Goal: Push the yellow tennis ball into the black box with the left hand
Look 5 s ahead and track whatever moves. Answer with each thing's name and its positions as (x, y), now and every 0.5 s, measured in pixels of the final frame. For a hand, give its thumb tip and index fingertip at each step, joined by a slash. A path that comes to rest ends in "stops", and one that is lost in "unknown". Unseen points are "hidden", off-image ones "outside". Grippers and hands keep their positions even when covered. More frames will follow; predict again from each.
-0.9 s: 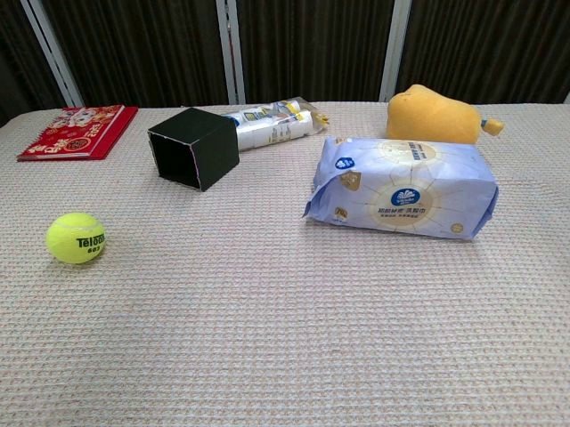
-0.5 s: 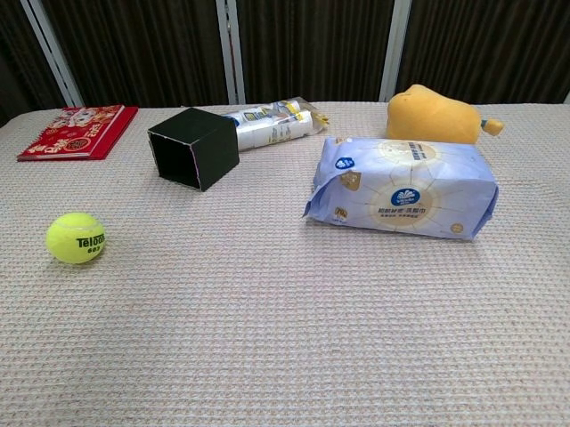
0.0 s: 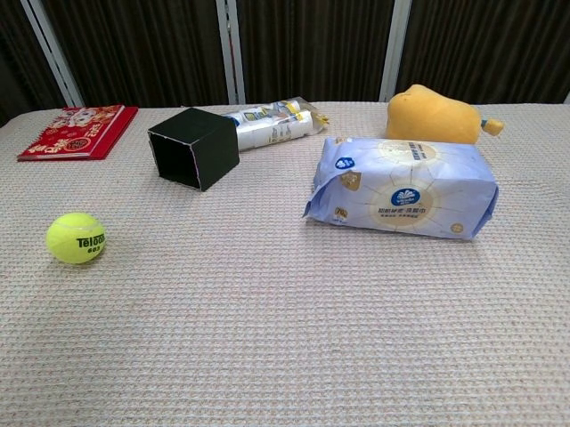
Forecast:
yellow tennis ball: (76, 238) (76, 238) (76, 238) (76, 238) (100, 224) (121, 212) (147, 200) (156, 190) (162, 182) (164, 177) (172, 167)
left robot hand: outside outside (21, 302)/(29, 302) (44, 288)/(54, 287) (69, 274)/(91, 265) (93, 265)/(120, 249) (112, 252)/(138, 234) (132, 239)/(156, 220) (147, 226)/(170, 207) (149, 219)/(172, 198) (151, 215)/(178, 188)

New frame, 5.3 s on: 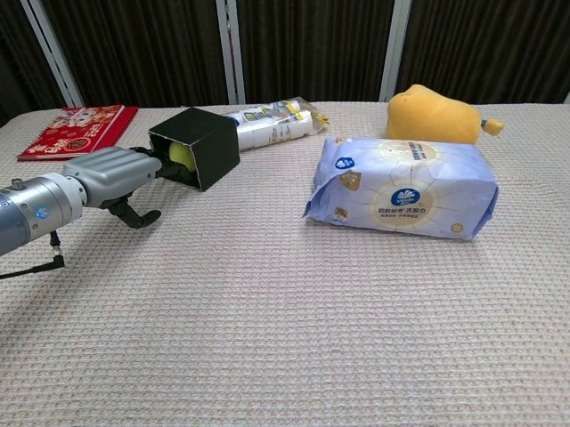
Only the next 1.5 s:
left robot hand: (159, 213)/(191, 178) (167, 216)/(194, 168) (93, 248)/(149, 161) outside

